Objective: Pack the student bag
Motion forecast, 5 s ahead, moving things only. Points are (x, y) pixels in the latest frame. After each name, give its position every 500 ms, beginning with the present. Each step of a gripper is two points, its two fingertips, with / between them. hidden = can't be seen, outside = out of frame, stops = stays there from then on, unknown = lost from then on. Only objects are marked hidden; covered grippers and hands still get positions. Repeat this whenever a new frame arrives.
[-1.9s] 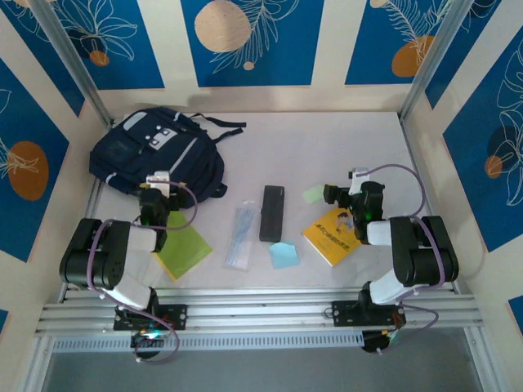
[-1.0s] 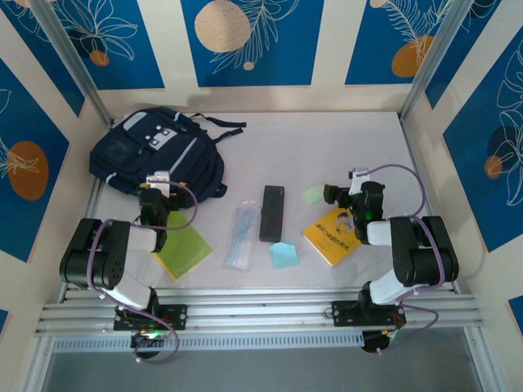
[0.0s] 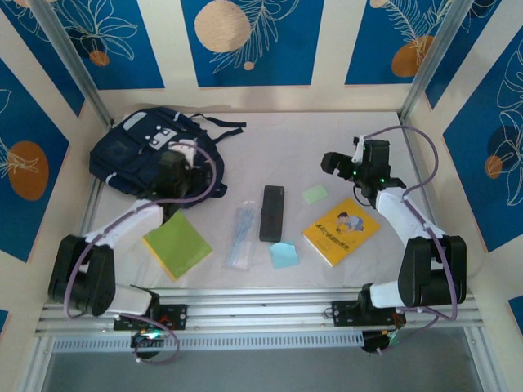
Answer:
navy blue backpack: (157, 155) (157, 155) (166, 161) (181, 170) (200, 176) (229, 163) (221, 164) (212, 164) (204, 165) (232, 159) (258, 153)
left gripper: (170, 163)/(206, 172) (194, 149)/(218, 167) (213, 156)/(227, 173) (227, 177)/(235, 187) (239, 193)/(243, 197) (244, 192)/(248, 196) (239, 194)/(244, 198) (235, 195)/(239, 199) (230, 197)/(234, 201) (236, 198)/(240, 201) (239, 190)/(243, 194)
right gripper: (325, 156)/(325, 171) (313, 164)/(314, 177) (291, 164)/(296, 178) (262, 159)/(274, 176) (244, 156)/(259, 173) (270, 159)/(273, 165) (267, 156)/(273, 165) (264, 153)/(272, 164) (261, 149)/(272, 164) (277, 156)/(284, 165) (286, 170)/(292, 180)

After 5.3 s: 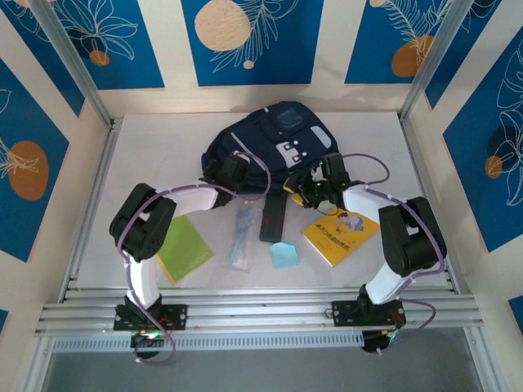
navy blue backpack: (270, 150) (270, 150) (265, 148) (258, 146) (260, 143) (262, 142) (265, 142) (264, 143) stops
left gripper: (236, 178)/(240, 181) (236, 175)/(250, 189) (253, 184)/(263, 197) (256, 180)/(261, 186) (251, 179)/(255, 183) (254, 178)/(258, 182) (256, 177)/(260, 181) (252, 178)/(256, 181) (246, 178)/(250, 182) (249, 178)/(253, 184) (254, 179)/(259, 188)
right gripper: (284, 187)/(294, 201) (309, 173)/(318, 187) (303, 171)/(307, 177) (292, 165)/(296, 170) (287, 160)/(290, 165) (289, 160)/(291, 165) (290, 161)/(293, 166) (291, 163)/(294, 168) (289, 165)/(291, 169) (288, 163)/(290, 168) (288, 160)/(290, 165)

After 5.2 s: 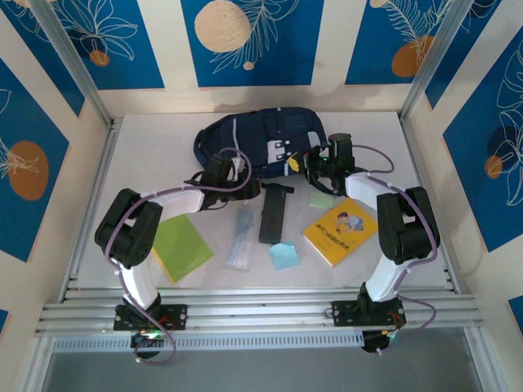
navy blue backpack: (261, 145) (259, 142) (259, 141) (262, 142) (268, 145) (274, 148) (281, 150) (282, 150) (278, 149) (257, 154) (244, 157)
left gripper: (256, 179)/(261, 189) (259, 173)/(264, 181) (253, 172)/(257, 176) (235, 168)/(239, 185) (244, 173)/(247, 190) (260, 179)/(262, 192) (277, 186)/(276, 194) (246, 181)/(245, 186) (235, 178)/(235, 183) (266, 181)/(265, 187) (282, 185)/(280, 190)
right gripper: (288, 159)/(290, 164) (285, 156)/(287, 161) (287, 160)/(289, 165) (292, 164)/(295, 169) (289, 166)/(294, 177) (284, 168)/(291, 186) (279, 170)/(288, 195) (280, 178)/(286, 185) (287, 160)/(291, 163) (293, 165)/(305, 181) (291, 172)/(303, 188)

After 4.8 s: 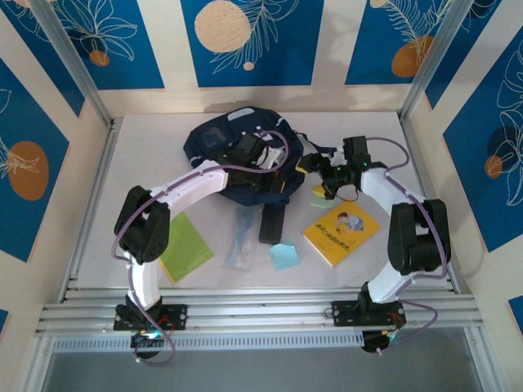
navy blue backpack: (245, 157) (243, 157) (245, 157) (253, 157) (257, 154) (253, 157) stops
left gripper: (284, 183)/(283, 189) (278, 187)/(276, 193) (248, 196)/(246, 201) (230, 193)/(228, 198) (211, 174)/(209, 179) (201, 188)/(203, 197) (190, 202)/(196, 216) (177, 229)/(180, 247) (177, 240)/(159, 265) (182, 237)/(160, 262) (185, 234)/(162, 260)
right gripper: (297, 168)/(314, 191) (282, 179)/(286, 185) (284, 178)/(288, 182) (296, 175)/(299, 179) (297, 173)/(301, 177) (278, 180)/(290, 186) (258, 186)/(279, 194) (226, 205)/(245, 211) (216, 207)/(235, 214) (208, 214)/(226, 220) (208, 216)/(226, 221)

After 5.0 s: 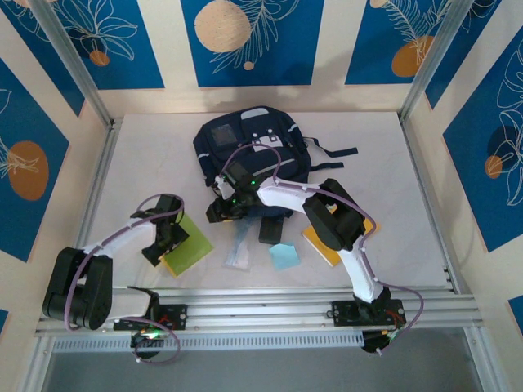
green notebook with yellow spine: (177, 240) (194, 231) (202, 223) (202, 223) (200, 224) (200, 223) (200, 222) (208, 203) (220, 184) (223, 186) (212, 169)
clear plastic pouch of pens: (241, 235) (242, 235) (244, 234) (244, 234) (244, 234) (247, 234) (247, 234) (248, 231) (250, 226) stops
left gripper: (185, 234)/(162, 260) (199, 223)/(176, 249) (205, 215)/(184, 240) (203, 221)/(185, 241) (199, 225)/(185, 242) (199, 225)/(185, 242) (201, 224)/(185, 241) (204, 210)/(192, 227) (210, 191)/(204, 205) (210, 188)/(207, 196) (202, 172)/(200, 176)
right gripper: (208, 216)/(226, 221) (209, 217)/(226, 222) (212, 216)/(227, 221) (214, 216)/(226, 221) (210, 221)/(220, 225) (208, 213)/(221, 218) (209, 210)/(218, 215) (221, 196)/(225, 201) (236, 178)/(240, 184) (240, 179)/(250, 189) (234, 183)/(253, 198)

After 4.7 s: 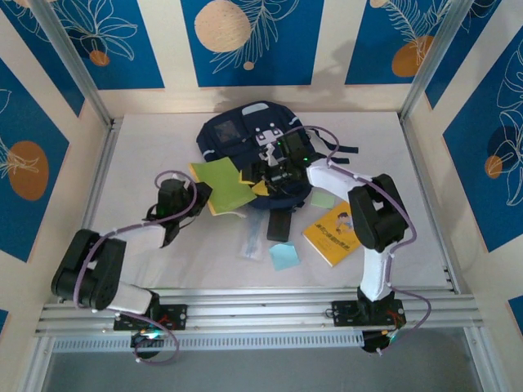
green notebook with yellow spine: (222, 187) (205, 158) (206, 158) (208, 158) (264, 148) (318, 150) (351, 163) (349, 167) (341, 169) (338, 169) (343, 171)
left gripper: (209, 189)/(207, 194) (197, 161)/(196, 165) (199, 163)/(197, 167) (200, 164)/(199, 169) (240, 158)/(239, 170) (277, 161)/(274, 176) (292, 174)/(287, 184) (286, 171)/(283, 177) (282, 163)/(280, 169) (276, 153)/(274, 159) (271, 136)/(269, 145)
right gripper: (239, 180)/(255, 193) (230, 185)/(251, 201) (227, 178)/(239, 190) (224, 171)/(228, 179) (278, 158)/(281, 165) (329, 159)/(333, 164) (360, 173)/(364, 179) (359, 177)/(363, 182) (351, 180)/(354, 185) (349, 180)/(352, 186) (353, 183)/(356, 189)

